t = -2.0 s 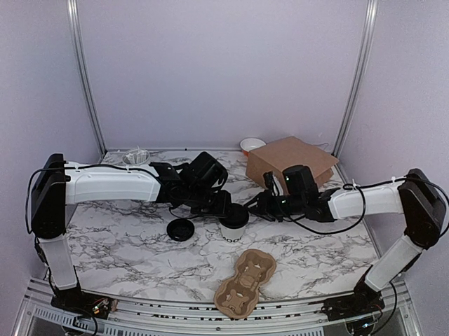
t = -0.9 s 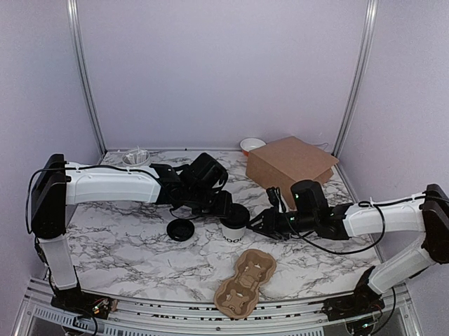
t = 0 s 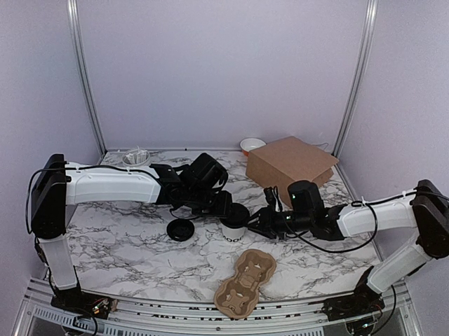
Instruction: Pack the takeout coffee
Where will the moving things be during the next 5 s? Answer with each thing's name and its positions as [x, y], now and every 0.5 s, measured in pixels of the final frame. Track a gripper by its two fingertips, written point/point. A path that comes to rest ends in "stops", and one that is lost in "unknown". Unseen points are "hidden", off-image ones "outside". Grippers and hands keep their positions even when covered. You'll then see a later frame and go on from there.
robot's left gripper: [220, 212]/[233, 212] [220, 211]/[233, 212] [219, 209]/[233, 210] [219, 204]/[235, 206] [203, 203]/[217, 201] [209, 211]/[221, 206] [212, 216]/[223, 210] [213, 219]/[224, 213] [215, 218]/[224, 213] [216, 218]/[224, 213] [215, 213]/[225, 209]
robot's right gripper: [243, 224]/[248, 227] [243, 223]/[248, 226] [243, 217]/[248, 221] [246, 218]/[252, 222] [242, 198]/[251, 199] [242, 200]/[251, 199] [241, 204]/[250, 203] stops

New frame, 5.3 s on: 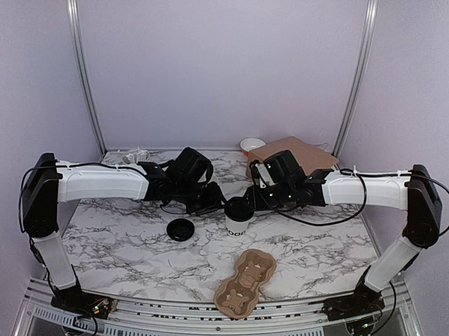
robot's right gripper: [240, 203]/[249, 203] [241, 201]/[250, 201] [242, 202]/[250, 201] [242, 202]/[250, 202] [243, 205]/[250, 205] [244, 204]/[251, 205] [242, 204]/[251, 205] [240, 203]/[250, 204] [247, 191]/[258, 191] [232, 190]/[243, 190] [231, 191]/[242, 191]

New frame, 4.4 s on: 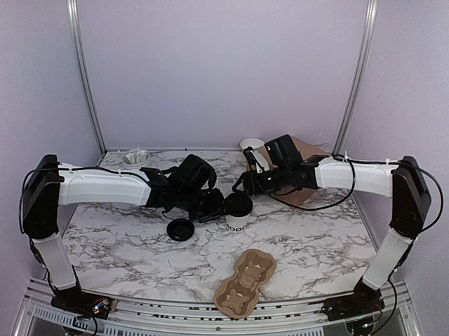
white coffee cup with black lid: [238, 211] [238, 211] [236, 213] [235, 219] [232, 223] [232, 223] [232, 224] [233, 224] [234, 225] [234, 225] [234, 229]
robot's left gripper: [220, 216]/[230, 212] [214, 214]/[224, 210] [212, 212]/[223, 208] [210, 212]/[220, 208] [208, 215]/[218, 211] [209, 222]/[219, 218] [209, 222]/[219, 218] [210, 224]/[220, 220] [211, 224]/[221, 220] [211, 224]/[221, 220] [218, 209]/[228, 205]
robot's right gripper: [234, 189]/[245, 189] [230, 190]/[241, 190] [230, 194]/[241, 194] [233, 205]/[244, 205] [234, 209]/[246, 210] [241, 202]/[250, 202] [245, 205]/[251, 205] [245, 211]/[251, 210] [245, 212]/[250, 212] [246, 213]/[251, 213] [246, 207]/[253, 208]

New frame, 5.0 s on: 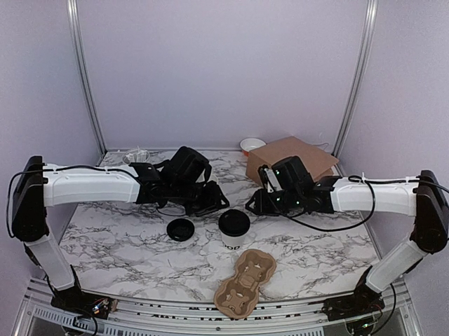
brown paper bag: [290, 170] [290, 170] [290, 170] [290, 170] [290, 170] [290, 170] [294, 166] [300, 158] [307, 150] [295, 154] [270, 168]
robot's left gripper: [218, 209]/[228, 205] [213, 205]/[224, 203] [207, 198]/[222, 197] [199, 190]/[220, 188] [186, 186]/[215, 183] [173, 174]/[201, 169] [165, 171]/[193, 165] [169, 175]/[197, 170] [183, 165]/[210, 158] [215, 126]/[239, 108] [242, 127]/[260, 106]
robot's right gripper: [246, 207]/[253, 208] [247, 193]/[257, 194] [264, 177]/[283, 179] [296, 169]/[314, 176] [321, 170]/[331, 182] [327, 159]/[332, 168] [327, 161]/[327, 162] [327, 144]/[327, 144] [325, 118]/[325, 118] [311, 117]/[311, 117] [280, 141]/[280, 141]

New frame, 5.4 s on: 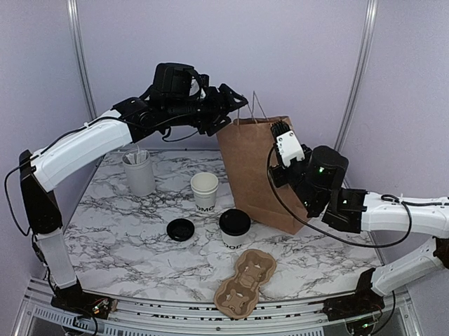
brown paper bag: [262, 174] [255, 176] [248, 178] [247, 177] [257, 159] [262, 139] [237, 128] [209, 148] [186, 184] [182, 211] [175, 217]
stacked white paper cups: [205, 192] [202, 193] [200, 193] [198, 192] [197, 192] [196, 192] [196, 192] hidden hidden hidden [196, 192]
robot's left gripper: [229, 120]/[245, 102] [225, 112]/[239, 98] [227, 109]/[237, 100] [237, 107]/[242, 101] [258, 92]/[258, 91] [259, 53]/[260, 53] [241, 31]/[241, 30] [197, 29]/[198, 28] [161, 77]/[161, 77] [156, 157]/[157, 157] [141, 163]/[141, 163]
robot's right gripper: [274, 146]/[274, 146] [260, 157]/[260, 157] [257, 159]/[257, 159] [258, 162]/[259, 161] [257, 173]/[272, 164] [276, 160]/[303, 150] [284, 156]/[311, 148] [268, 163]/[294, 153] [254, 163]/[281, 152] [251, 166]/[276, 154] [248, 170]/[273, 158]

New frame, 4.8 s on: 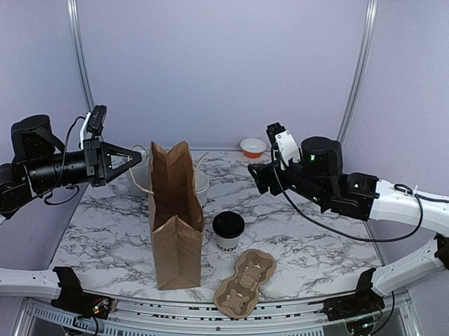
brown paper bag: [176, 216] [174, 217] [163, 223] [152, 228] [162, 226] [175, 221] stops
robot's left gripper: [141, 158]/[141, 157] [130, 164]/[130, 164] [97, 175]/[97, 175] [124, 175]/[124, 175] [145, 155]/[145, 155] [149, 151]/[149, 151] [142, 149]/[143, 149] [138, 152]/[138, 152] [138, 150]/[138, 151] [139, 151]/[139, 151] [143, 151]/[143, 151]
robot's right gripper: [250, 167]/[276, 155] [247, 170]/[273, 159] [242, 171]/[267, 159] [231, 159]/[256, 147] [225, 162]/[247, 149] [240, 168]/[262, 156] [248, 220]/[265, 203] [247, 273]/[257, 255] [244, 288]/[253, 271] [241, 289]/[250, 276] [242, 284]/[248, 276]

